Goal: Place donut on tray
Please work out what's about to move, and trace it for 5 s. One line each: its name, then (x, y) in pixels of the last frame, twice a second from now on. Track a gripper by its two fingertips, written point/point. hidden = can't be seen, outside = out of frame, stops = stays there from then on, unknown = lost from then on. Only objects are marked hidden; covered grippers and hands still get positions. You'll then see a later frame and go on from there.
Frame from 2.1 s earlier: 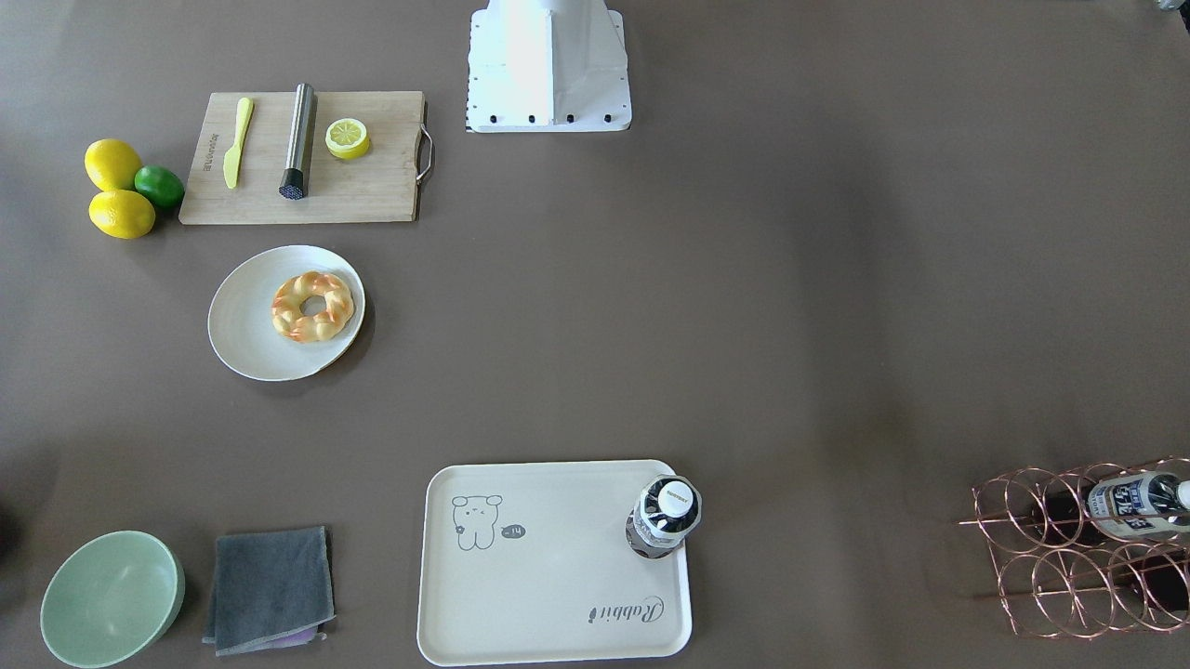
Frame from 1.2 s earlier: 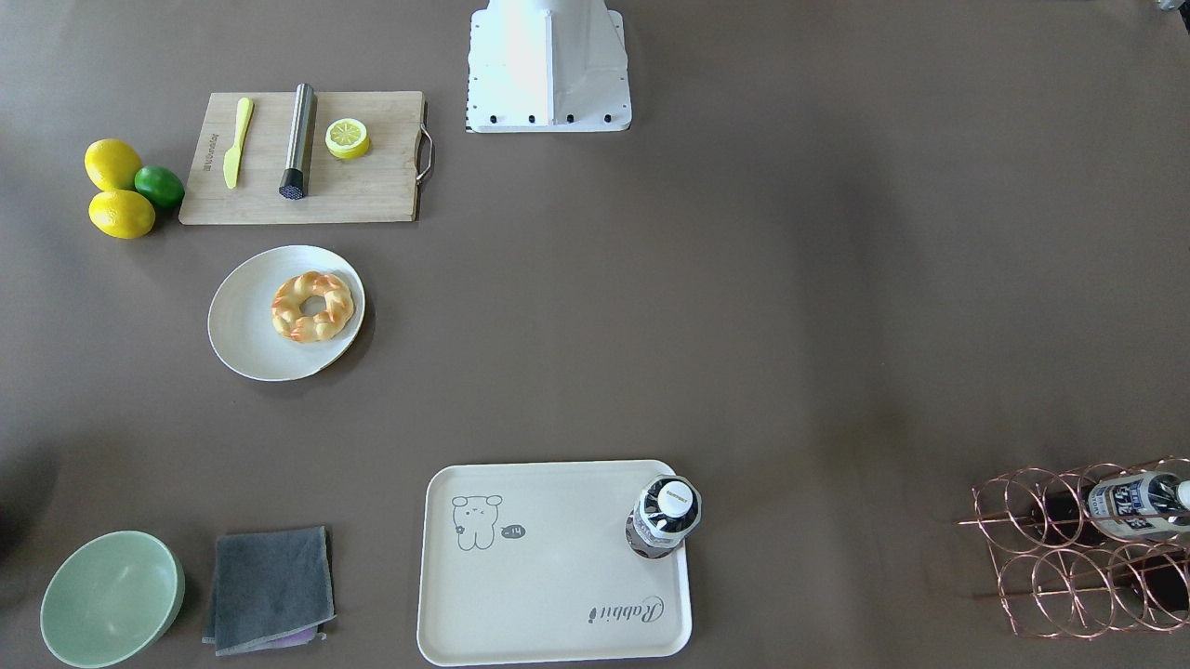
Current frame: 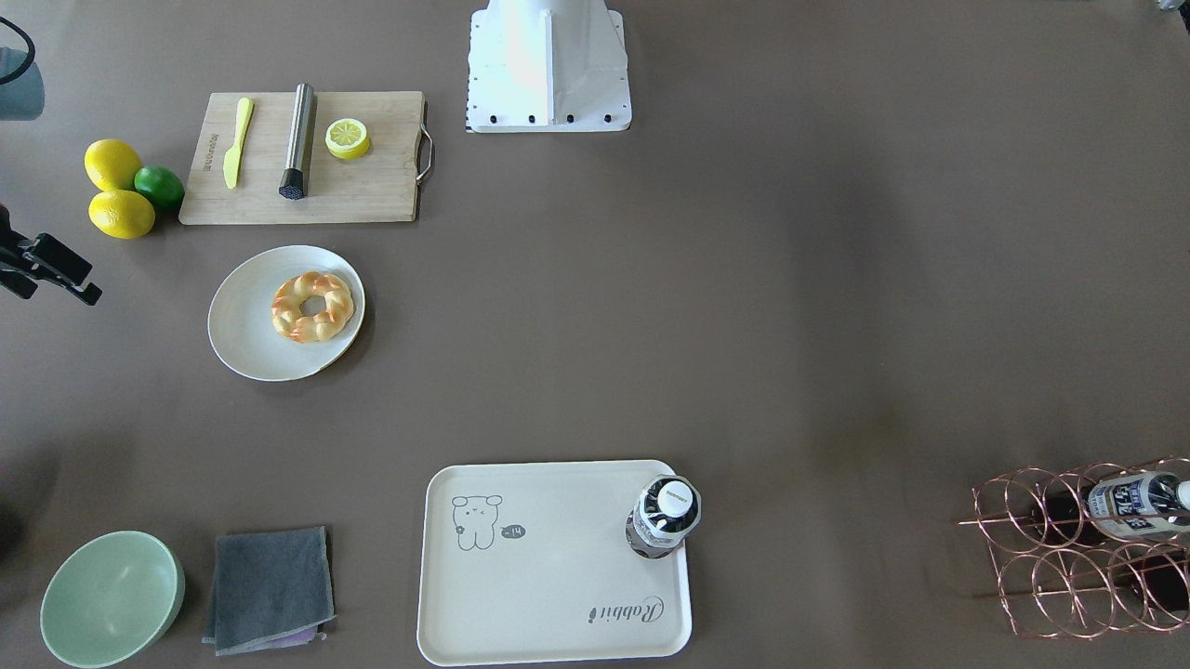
white round plate: (286, 312) (286, 312) (286, 312) (286, 312) (285, 313) (280, 318) (279, 328) (304, 374) (329, 420) (367, 470) (445, 525)
golden twisted donut: (312, 307) (312, 307) (312, 307) (312, 307) (311, 308) (307, 312) (307, 322) (333, 369) (360, 416) (398, 467) (475, 527)
black robot gripper: (97, 299)/(32, 294) (166, 300)/(103, 295) (235, 301)/(175, 295) (245, 302)/(186, 296) (241, 303)/(190, 299) (224, 305)/(197, 304) (214, 312)/(206, 314) (239, 350)/(231, 352) (264, 389)/(255, 390) (302, 430)/(293, 430) (384, 475)/(375, 475)

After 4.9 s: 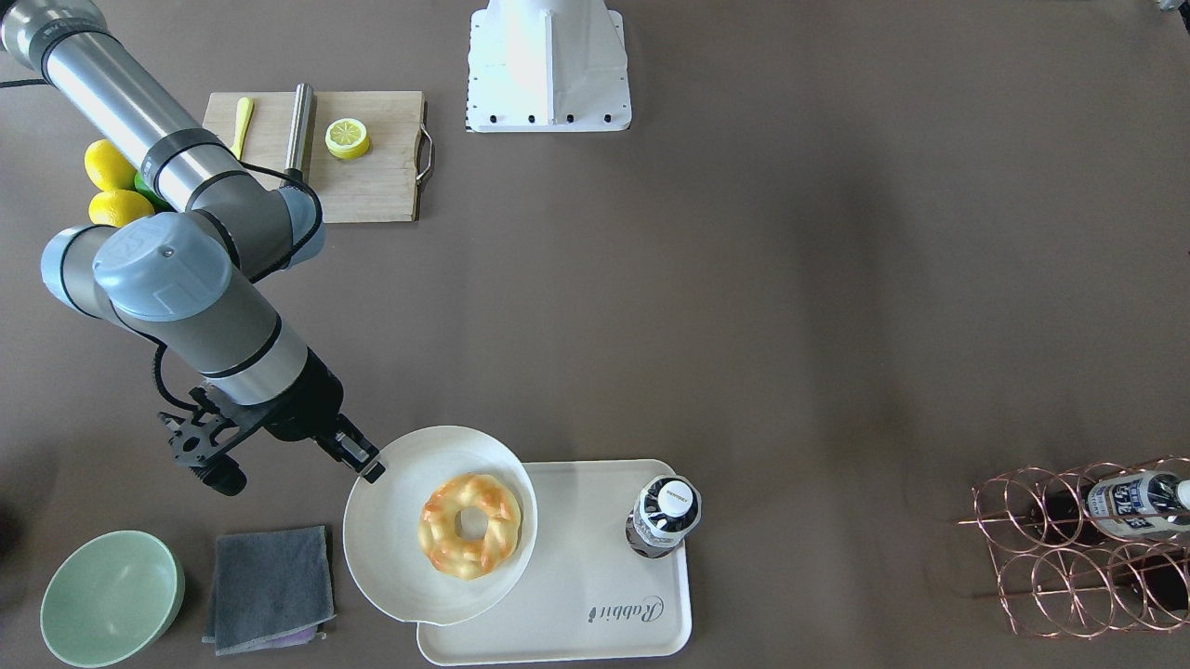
white round plate: (441, 524) (475, 533) (509, 541) (515, 548) stops
golden twisted donut: (470, 526) (503, 535) (535, 543) (543, 548) stops
black robot gripper: (379, 474)/(370, 474) (416, 481)/(407, 482) (453, 488)/(445, 490) (472, 496)/(453, 488) (488, 505)/(456, 486) (418, 450)/(368, 428) (357, 403)/(296, 381) outside outside outside outside

